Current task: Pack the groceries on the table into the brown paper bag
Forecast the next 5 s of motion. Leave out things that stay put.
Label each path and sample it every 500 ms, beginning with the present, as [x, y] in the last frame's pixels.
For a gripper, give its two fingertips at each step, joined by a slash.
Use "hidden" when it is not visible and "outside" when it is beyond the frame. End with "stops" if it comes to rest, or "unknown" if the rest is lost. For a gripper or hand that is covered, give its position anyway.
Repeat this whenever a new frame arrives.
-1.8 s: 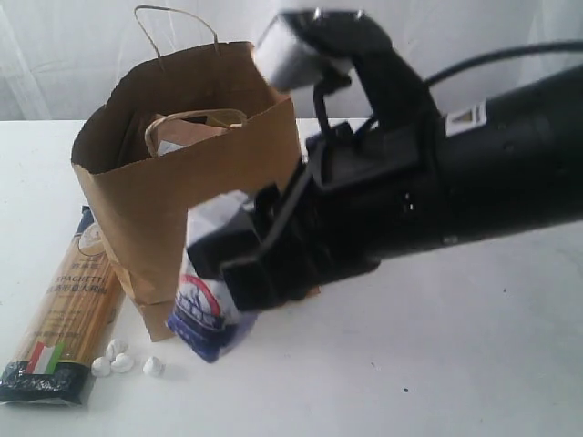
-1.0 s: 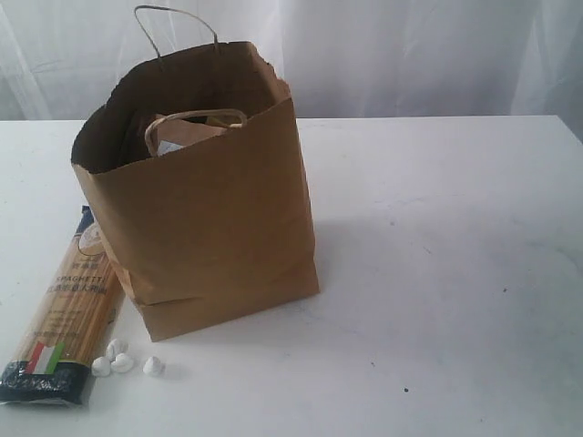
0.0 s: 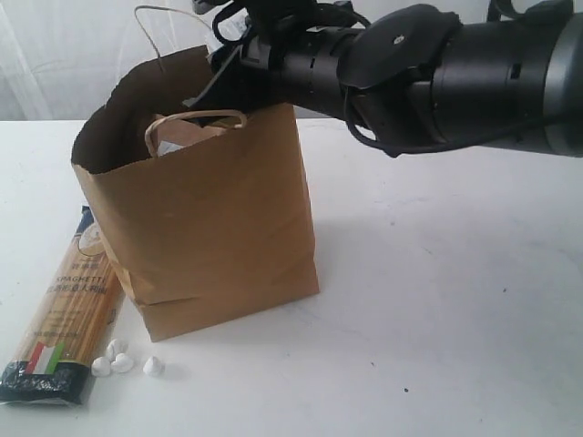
white and blue packet: [228, 77] [230, 86] [232, 108] stops
robot's right gripper: [215, 66]/[253, 40] [214, 65]/[260, 36] [214, 39]/[264, 9] outside [556, 85]/[559, 84] [503, 161]/[503, 161] outside outside outside outside outside

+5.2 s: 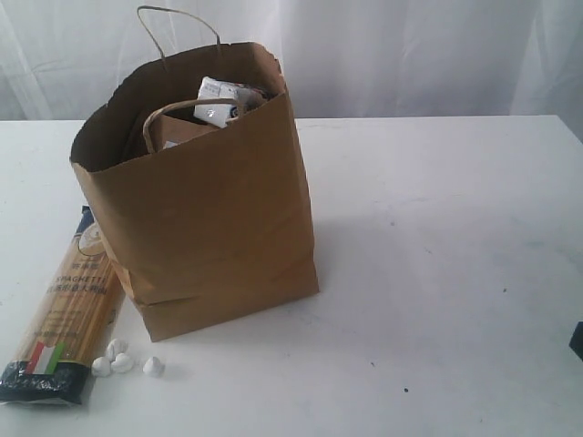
spaghetti pack: [75, 306] [75, 306] [75, 306] [75, 306] [75, 306] [75, 306] [75, 306] [74, 306] [73, 307] [72, 308] [51, 301]
robot's left gripper: outside outside outside outside outside/[63, 180] [27, 193]/[94, 165] [63, 200]/[129, 195] [75, 227]/[139, 227] [71, 220]/[136, 223] [84, 241]/[136, 242] [101, 228]/[130, 225]

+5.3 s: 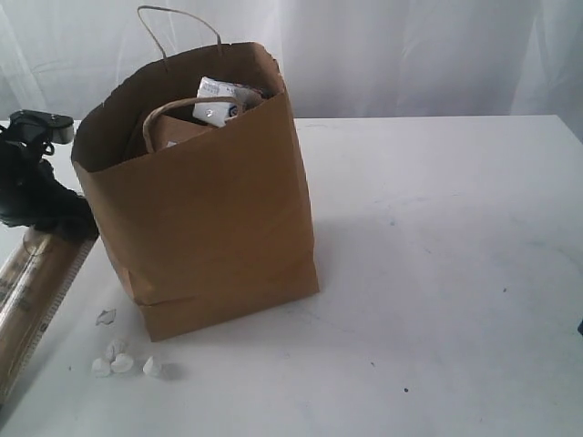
spaghetti pack: [35, 296] [25, 267] [9, 243] [0, 164] [55, 0] [99, 35] [138, 67] [158, 81] [168, 88] [179, 95] [190, 102]
robot's left gripper: [59, 227]/[92, 230] [19, 174]/[58, 176] outside/[26, 152] outside outside outside outside outside outside [193, 7]/outside [191, 31]/[208, 26]

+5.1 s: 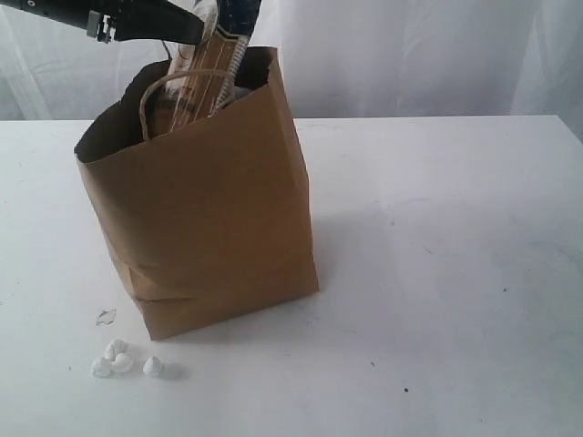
robot's left gripper: [191, 32]/[208, 26] [191, 32]/[208, 26] [183, 7]/[204, 2] outside outside outside outside outside outside outside/[49, 300] [65, 322]/[114, 327]
robot's right gripper: outside outside outside outside outside outside outside [579, 305]/[579, 305] stops

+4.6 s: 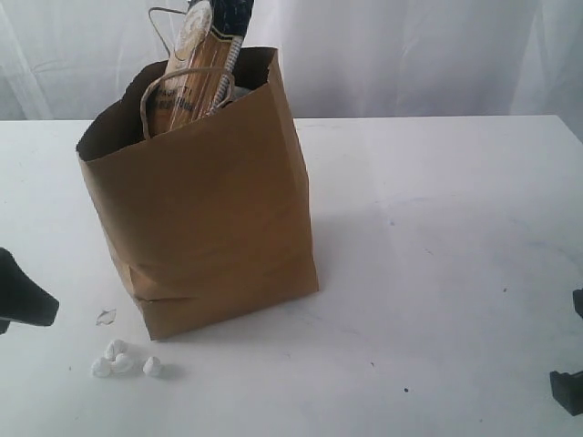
small white candy: [101, 367] [101, 367] [101, 367] hidden hidden hidden hidden [141, 0] [165, 42] [173, 59] hidden
robot's left gripper: [7, 324]/[60, 305] [71, 328]/[118, 336] [77, 341]/[117, 355] [91, 356]/[121, 374] [109, 362]/[117, 369] [21, 239]/[29, 246] outside outside [169, 21]/[177, 20] [177, 43]/[184, 43] [162, 45]/[198, 47]

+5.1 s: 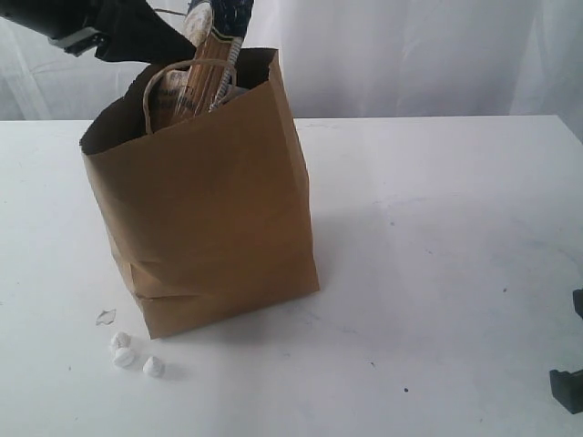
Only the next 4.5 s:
small white candy: [120, 343] [120, 343] [120, 343] [120, 343] hidden hidden [123, 329] [121, 301] hidden [126, 326]
small white candy: [124, 357] [124, 357] [124, 357] [124, 357] [124, 357] [124, 356] [119, 350] [112, 342] [108, 348] [108, 348]
robot's left gripper: [160, 46]/[199, 49] outside [9, 97]/[12, 98] [75, 254]/[78, 254] [95, 288]/[129, 301] [114, 311]/[136, 340] [117, 326]/[124, 335] [114, 306]/[117, 308] [135, 325]/[136, 327] [96, 284]/[126, 306]

